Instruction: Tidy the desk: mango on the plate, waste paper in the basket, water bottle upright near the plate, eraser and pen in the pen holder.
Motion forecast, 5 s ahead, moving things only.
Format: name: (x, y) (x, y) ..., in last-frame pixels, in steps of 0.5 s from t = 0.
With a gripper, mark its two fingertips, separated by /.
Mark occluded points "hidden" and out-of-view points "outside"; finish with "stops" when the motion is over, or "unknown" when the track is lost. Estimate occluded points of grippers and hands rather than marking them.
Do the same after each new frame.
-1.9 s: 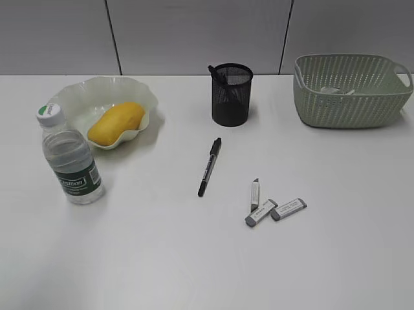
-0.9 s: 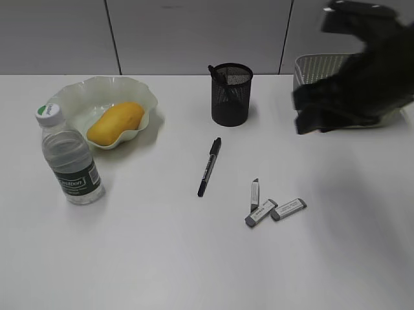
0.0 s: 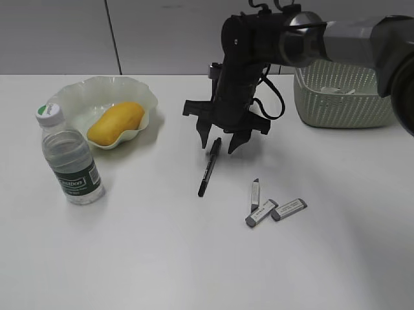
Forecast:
black marker pen: (210, 167) (212, 168) (229, 118) (235, 59) (235, 38) (228, 48) (229, 90) (232, 95) stops
robot's left gripper: outside outside outside outside outside outside outside outside outside outside (91, 110)/(107, 113)
robot's right gripper: (205, 144)/(228, 150) (211, 159)/(226, 161) (228, 118)/(234, 118) (226, 30)/(232, 29) (237, 35)/(242, 33) (221, 24)/(226, 22) (216, 34)/(228, 29) (294, 45)/(316, 36) outside outside outside

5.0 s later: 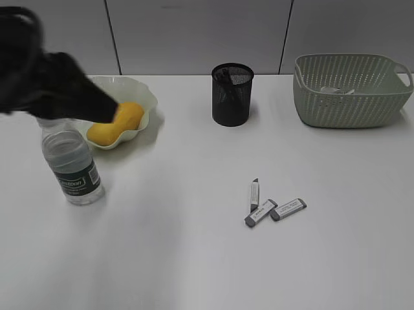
robot's left gripper: (91, 110)/(107, 113) (239, 167)/(259, 185) (285, 180)/(303, 201) (284, 195)/(299, 217) (288, 200)/(300, 216) (313, 158)/(319, 165) (238, 28)/(245, 31) (237, 30)/(244, 33) (236, 40)/(243, 43) (230, 38)/(249, 46) (192, 22)/(200, 24)

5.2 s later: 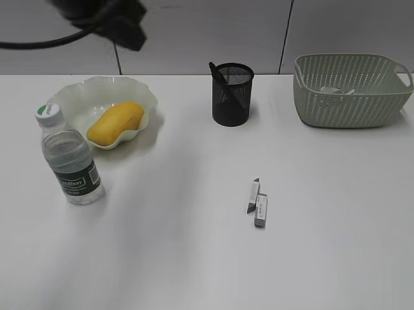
grey and white eraser: (254, 196) (254, 196) (254, 196) (254, 196) (254, 196) (254, 196) (254, 196) (249, 176) (243, 151) (231, 42) (242, 38)
grey and white eraser: (261, 210) (261, 210) (261, 210) (261, 210) (261, 210) (261, 210) (261, 210) (264, 210) (269, 210) stops
robot's left gripper: (125, 43)/(133, 46) outside outside stops
robot's right gripper: outside outside outside outside outside (342, 177)/(364, 174) (249, 155)/(273, 155) (244, 187)/(267, 184) (248, 182)/(253, 181) (225, 14)/(231, 13) (237, 19)/(242, 18)

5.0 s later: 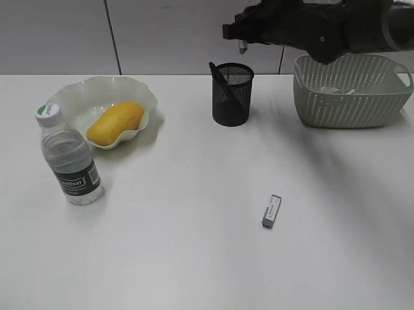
robot's left gripper: outside outside outside outside outside outside (155, 139)/(174, 149) (254, 172)/(286, 184) (265, 190)/(289, 205) (265, 203)/(283, 214) (268, 134)/(276, 138)
robot's right gripper: (239, 23)/(245, 22) (231, 46)/(251, 43) (302, 75)/(330, 66) outside outside stops

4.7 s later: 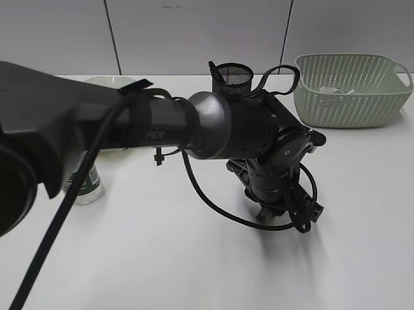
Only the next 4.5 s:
robot's left gripper: (270, 205)/(278, 210) (248, 53)/(257, 54) (261, 32)/(269, 33) (239, 44)/(245, 45) (226, 48)/(245, 51) (154, 37)/(169, 41) (0, 104)/(19, 112) outside stops

